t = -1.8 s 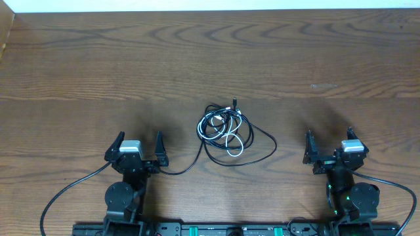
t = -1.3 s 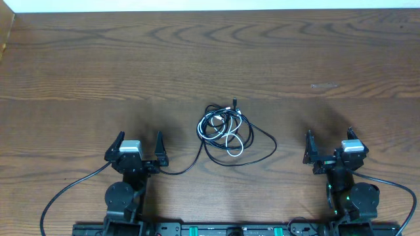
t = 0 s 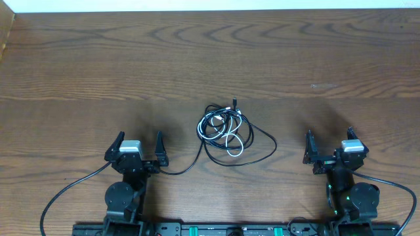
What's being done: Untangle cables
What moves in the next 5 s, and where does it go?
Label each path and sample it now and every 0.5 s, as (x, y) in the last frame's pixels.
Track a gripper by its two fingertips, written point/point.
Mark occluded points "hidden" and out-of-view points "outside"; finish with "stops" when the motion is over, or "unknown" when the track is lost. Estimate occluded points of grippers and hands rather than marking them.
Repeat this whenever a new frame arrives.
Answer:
robot's left gripper: (124, 133)/(159, 133) (124, 133)/(159, 133) (124, 133)/(159, 133) (124, 133)/(159, 133) (124, 133)/(159, 133) (136, 135)/(169, 140) (139, 128)/(173, 133) (137, 125)/(172, 128) (143, 132)/(176, 135) (147, 136)/(179, 140) (150, 138)/(181, 141)

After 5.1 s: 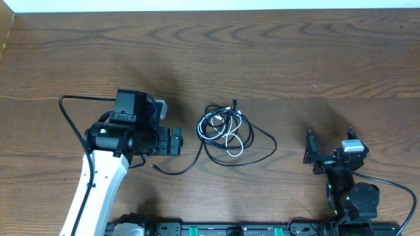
robot's left gripper: (150, 139)/(181, 142) (166, 137)/(197, 143) (176, 133)/(205, 137) (181, 132)/(210, 135) (181, 130)/(210, 133) (181, 128)/(210, 131) (181, 129)/(210, 131) (181, 132)/(209, 134) (180, 134)/(208, 137) (186, 135)/(202, 136) (188, 135)/(199, 136)

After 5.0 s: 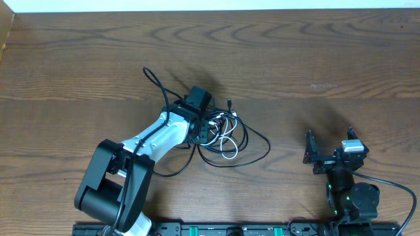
black cable: (220, 136) (219, 136) (218, 138) (216, 139) (215, 131) (210, 132) (223, 148) (230, 163) (224, 163) (216, 159) (215, 161)
white cable: (217, 134) (215, 135) (215, 137) (214, 135) (212, 126) (210, 126) (221, 144) (228, 160) (223, 159) (215, 154) (215, 157)
robot's left gripper: (188, 135)/(199, 136) (191, 135)/(196, 135) (193, 135)/(194, 135) (192, 133)/(194, 133) (191, 115)/(192, 115) (189, 111)/(191, 112) (209, 121)/(210, 122) (221, 137)/(222, 138) (219, 135)/(220, 137) (206, 126)/(207, 128) (204, 131)/(205, 132)
robot's right gripper: (308, 133)/(345, 130) (308, 133)/(345, 130) (308, 133)/(345, 130) (308, 133)/(345, 130) (308, 133)/(345, 130) (308, 133)/(345, 130) (308, 133)/(345, 130) (308, 133)/(345, 130) (306, 130)/(342, 124) (297, 150)/(329, 138) (275, 157)/(296, 136)

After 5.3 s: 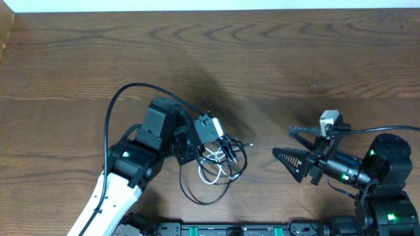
black cable: (216, 164) (228, 175) (237, 173) (243, 172) (245, 174) (245, 174) (241, 171) (238, 168) (247, 178) (247, 176) (247, 174)
white cable: (216, 160) (228, 171) (238, 169) (243, 170) (244, 172) (244, 173) (240, 170) (236, 167) (241, 176) (241, 175) (239, 173)
robot's left gripper: (207, 132)/(208, 134) (224, 143)/(224, 144) (235, 143)/(235, 144) (239, 140)/(240, 142) (241, 142)/(241, 144) (240, 143)/(240, 144) (228, 135)/(229, 137) (230, 137)/(230, 138) (240, 146)/(240, 148) (241, 147)/(242, 149) (236, 143)/(237, 145)
robot's right gripper: (274, 149)/(288, 132) (270, 160)/(279, 144) (268, 157)/(274, 146) (265, 161)/(269, 150) (268, 154)/(268, 154) (270, 152)/(270, 152) (285, 142)/(285, 142) (276, 145)/(282, 141) (268, 154)/(274, 145) (270, 151)/(270, 151) (273, 147)/(273, 147)

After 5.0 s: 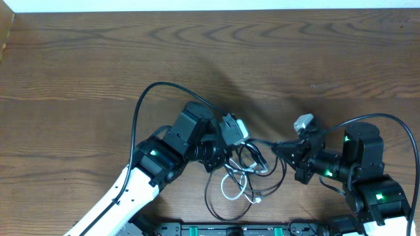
black cable: (247, 174) (245, 161) (245, 152) (247, 146) (249, 141) (237, 138) (235, 138) (236, 139) (236, 137) (235, 131) (237, 130)
white cable: (239, 173) (232, 164) (228, 159) (225, 152) (222, 147) (218, 143) (220, 143) (223, 144) (230, 141) (240, 132) (243, 130)
robot's left gripper: (236, 143)/(237, 145) (223, 133)/(224, 134) (211, 125)/(213, 126) (202, 119)/(203, 120) (197, 116)/(199, 117) (196, 116)/(197, 117) (196, 116)/(197, 117) (201, 118)/(202, 119) (211, 116)/(213, 116) (214, 113)/(216, 112) (221, 112)/(223, 112)
robot's right gripper: (273, 147)/(273, 147) (282, 138)/(282, 138) (289, 136)/(289, 136) (301, 140)/(301, 140) (306, 140)/(306, 140) (293, 137)/(320, 145) (293, 137)/(321, 146) (291, 139)/(320, 147) (278, 143)/(305, 144) (265, 147)/(286, 139) (262, 149)/(280, 137)

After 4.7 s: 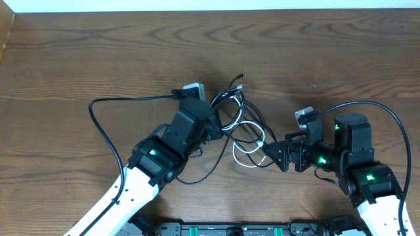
black cable: (236, 130) (238, 130) (238, 135) (237, 139) (237, 134) (239, 130) (244, 130) (250, 131) (251, 131) stops
white cable: (240, 129) (245, 130) (241, 139) (238, 146) (242, 139) (248, 135) (256, 135) (262, 138) (264, 138) (265, 138) (267, 136)
robot's left gripper: (215, 112)/(216, 112) (222, 113)/(224, 113) (221, 119)/(223, 119) (221, 126)/(223, 128) (221, 119)/(222, 119) (225, 121)/(226, 120) (237, 123)/(239, 123) (245, 126)/(247, 126) (245, 127)/(247, 127) (230, 126)/(255, 125) (211, 124)/(243, 129)
robot's right gripper: (263, 148)/(283, 138) (261, 148)/(279, 136) (260, 146)/(277, 131) (260, 146)/(277, 131) (261, 145)/(276, 132) (260, 136)/(275, 126) (259, 134)/(272, 125) (251, 135)/(262, 125) (255, 129)/(255, 129) (256, 128)/(256, 128) (261, 123)/(261, 123)

